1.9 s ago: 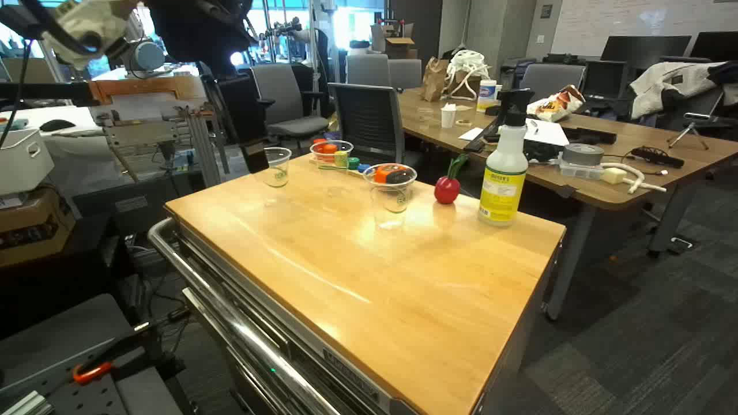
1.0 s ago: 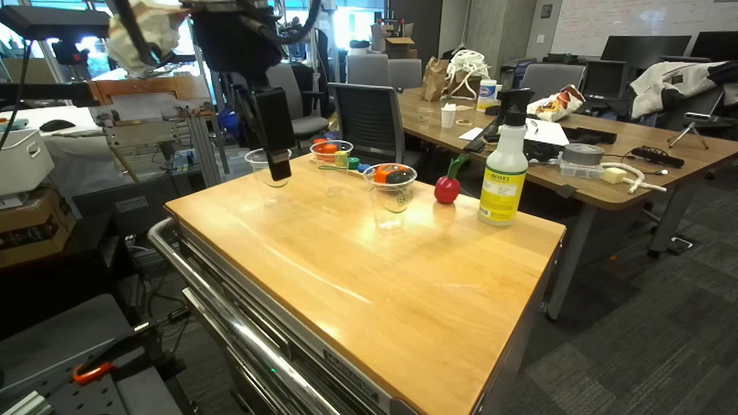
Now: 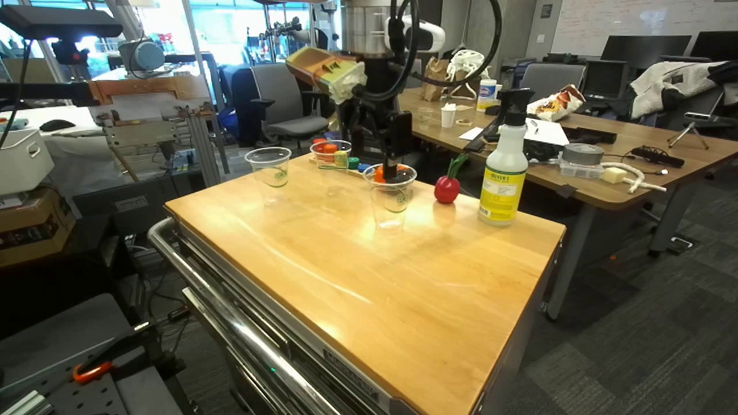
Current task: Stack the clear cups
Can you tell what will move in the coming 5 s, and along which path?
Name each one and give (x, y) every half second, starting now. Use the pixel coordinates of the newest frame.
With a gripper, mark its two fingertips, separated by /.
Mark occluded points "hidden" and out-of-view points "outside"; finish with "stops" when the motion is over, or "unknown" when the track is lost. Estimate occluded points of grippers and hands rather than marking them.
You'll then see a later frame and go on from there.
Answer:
clear plastic cup: (391, 197) (391, 197) (390, 197) (385, 188) (371, 169) (341, 135) (316, 112) (314, 123) (325, 144) (331, 164) (332, 168)
gripper: (388, 179)/(358, 158) (416, 191)/(385, 175) (413, 205)/(399, 196) (404, 198)/(403, 197) (388, 177)/(387, 176) (357, 119)/(355, 118) (327, 108)/(326, 107) (331, 122)/(329, 121) (340, 137)/(338, 136) (349, 148)/(336, 144) (358, 145)/(328, 135)

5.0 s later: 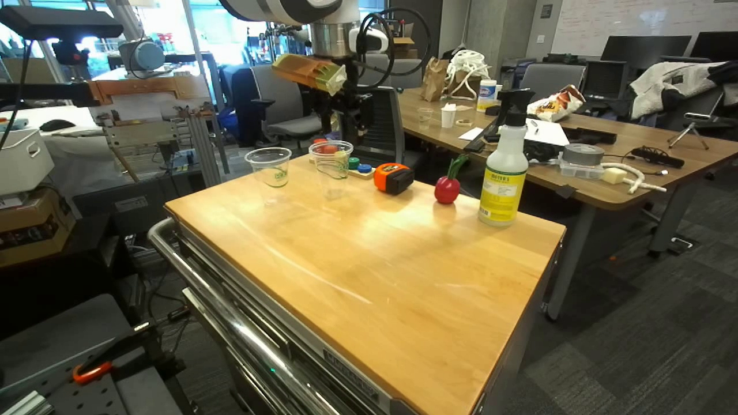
clear plastic cup: (332, 168) (332, 168) (332, 168) (333, 169) (327, 129) (299, 107) (273, 100) (256, 111) (249, 119) (251, 125) (253, 132)
clear plastic cup: (333, 171) (333, 171) (333, 171) (334, 171) (328, 132) (300, 110) (274, 104) (257, 115) (251, 122) (252, 128) (255, 135)
gripper: (358, 145)/(328, 135) (357, 167)/(329, 157) (350, 171)/(340, 168) (348, 168)/(346, 167) (343, 127)/(341, 126) (314, 81)/(312, 81) (286, 91)/(284, 91) (269, 107)/(267, 107) (268, 116)/(266, 115) (269, 120)/(267, 119) (271, 128)/(269, 128)

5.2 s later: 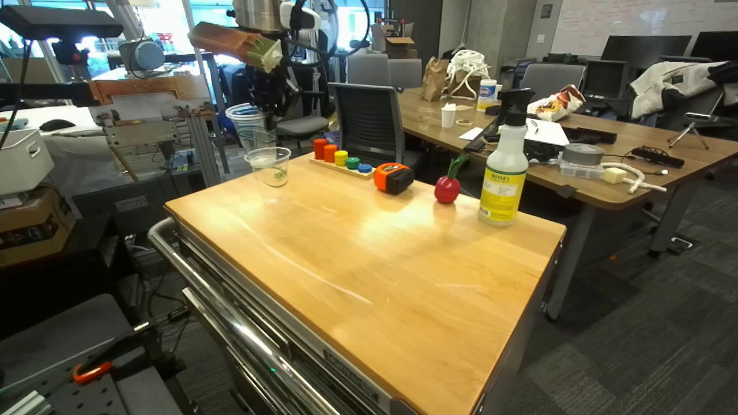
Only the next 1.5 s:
clear plastic cup: (255, 135) (259, 142) (273, 173) (273, 173)
clear plastic cup: (256, 138) (260, 146) (273, 176) (273, 176)
gripper: (273, 131)/(270, 131) (277, 139)/(274, 139) (289, 143)/(272, 139) (307, 132)/(270, 126)

